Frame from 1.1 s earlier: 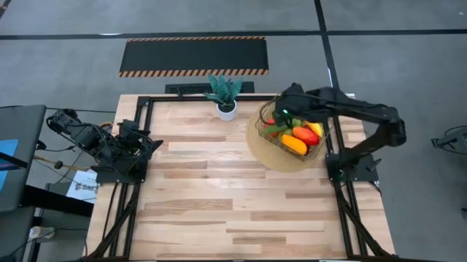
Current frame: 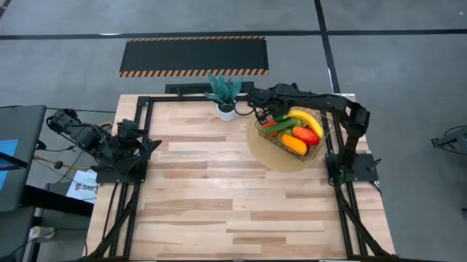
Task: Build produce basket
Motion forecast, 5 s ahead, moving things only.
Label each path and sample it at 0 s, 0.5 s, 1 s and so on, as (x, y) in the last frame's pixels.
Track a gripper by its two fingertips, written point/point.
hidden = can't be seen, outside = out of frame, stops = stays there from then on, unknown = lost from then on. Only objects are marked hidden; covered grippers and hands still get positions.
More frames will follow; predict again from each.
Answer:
robot's left gripper: (149, 132)/(161, 141) (149, 131)/(161, 141) (149, 132)/(161, 140) (149, 132)/(162, 139) (146, 121)/(148, 131) (156, 136)/(155, 152) (157, 138)/(155, 154) (159, 155)/(146, 176) (175, 171)/(163, 191) (178, 169)/(169, 188) (178, 169)/(169, 189)
robot's right gripper: (280, 109)/(281, 109) (271, 116)/(275, 113) (268, 115)/(279, 107) (314, 116)/(322, 106) (306, 133)/(313, 124) (301, 154)/(306, 146) (310, 146)/(311, 130) (310, 152)/(308, 139) (298, 158)/(298, 147) stops

